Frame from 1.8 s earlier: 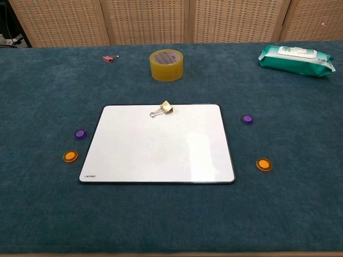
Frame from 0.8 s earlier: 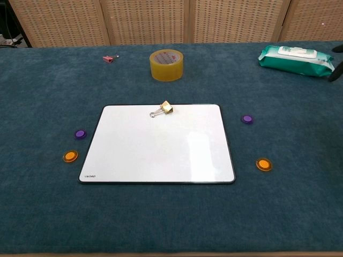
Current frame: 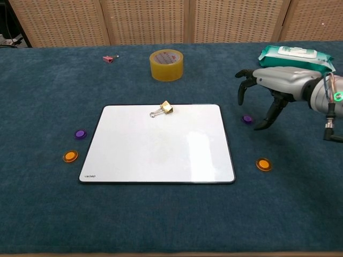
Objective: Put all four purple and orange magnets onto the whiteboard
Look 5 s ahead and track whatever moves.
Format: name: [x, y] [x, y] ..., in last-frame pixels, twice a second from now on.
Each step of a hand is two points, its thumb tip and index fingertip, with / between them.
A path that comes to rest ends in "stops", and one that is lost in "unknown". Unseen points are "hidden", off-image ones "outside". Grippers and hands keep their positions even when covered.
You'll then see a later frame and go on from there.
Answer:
purple round magnet: [247, 119] [247, 119] [247, 119] [247, 119] [248, 119] [247, 117] [224, 113] [188, 125] [180, 126] stops
right robot hand: [256, 128]/[240, 104] [249, 127]/[237, 108] [252, 123]/[241, 108] [251, 125]/[241, 111] [250, 124]/[242, 114] [248, 123]/[241, 113] [227, 120]/[219, 109] [191, 132]/[182, 120] [182, 132]/[175, 121] [183, 128]/[174, 118] [189, 119]/[176, 107]

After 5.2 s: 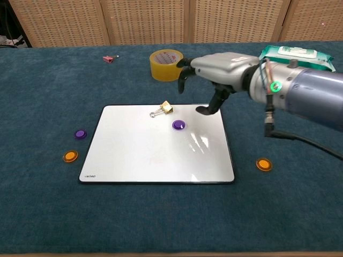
purple round magnet: [80, 134] [80, 134] [80, 134] [80, 134] [80, 134] [80, 134] [78, 135] [80, 127] [107, 121] [132, 119] [135, 123]
left robot hand: outside [8, 124]/[31, 65] [51, 132]/[68, 104] [64, 138]/[77, 117] [74, 141]/[84, 124] [79, 142]/[88, 127] [79, 142]/[84, 130] [80, 135]/[86, 122] [107, 129]/[113, 116] [132, 126]/[138, 115] [134, 128]/[141, 113]
right robot hand: [197, 109]/[181, 92] [340, 114]/[309, 47] outside outside outside outside outside outside outside outside outside

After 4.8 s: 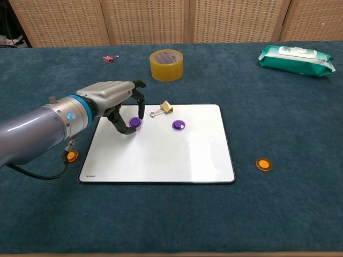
orange round magnet: [70, 156] [70, 156] [70, 156] [70, 156] [70, 156] [70, 157] [70, 150] [97, 142] [122, 139] [129, 142] [130, 143]
left robot hand: [135, 129]/[141, 117] [132, 127]/[142, 107] [96, 137]/[109, 115] [65, 152]/[80, 131] [64, 164]/[77, 145] [68, 165]/[76, 150] [68, 158]/[76, 144] [95, 150]/[103, 136] [120, 146]/[128, 133] [126, 149]/[134, 134] [115, 135]/[129, 108]

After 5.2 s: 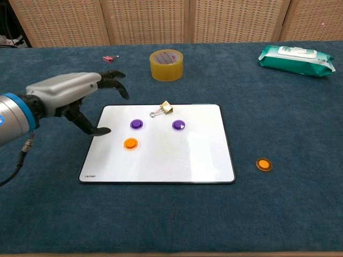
orange round magnet: [264, 164] [264, 164] [264, 164] [264, 164] [264, 164] [264, 165] [265, 167] [262, 164] [247, 153] [211, 144] [193, 142]
left robot hand: [110, 130]/[128, 98] [13, 114]/[32, 40] outside outside outside outside outside outside outside outside outside
right robot hand: outside [342, 169]/[315, 112] [278, 181]/[247, 145] [268, 167]/[245, 146] [278, 173]/[256, 152] [278, 175]/[258, 155] [273, 175]/[260, 160] [269, 171]/[257, 158] [254, 161]/[243, 147] [217, 151]/[207, 138] [198, 149]/[190, 137]

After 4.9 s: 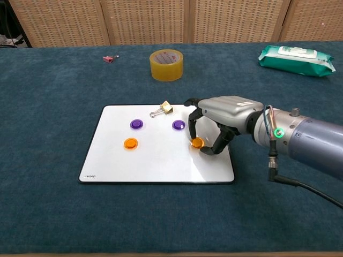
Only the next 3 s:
orange round magnet: [197, 142] [182, 143] stops
right robot hand: [202, 149]/[193, 137] [187, 149]/[179, 137] [188, 151]/[180, 139] [188, 146]/[175, 133] [204, 118]/[182, 91] outside outside

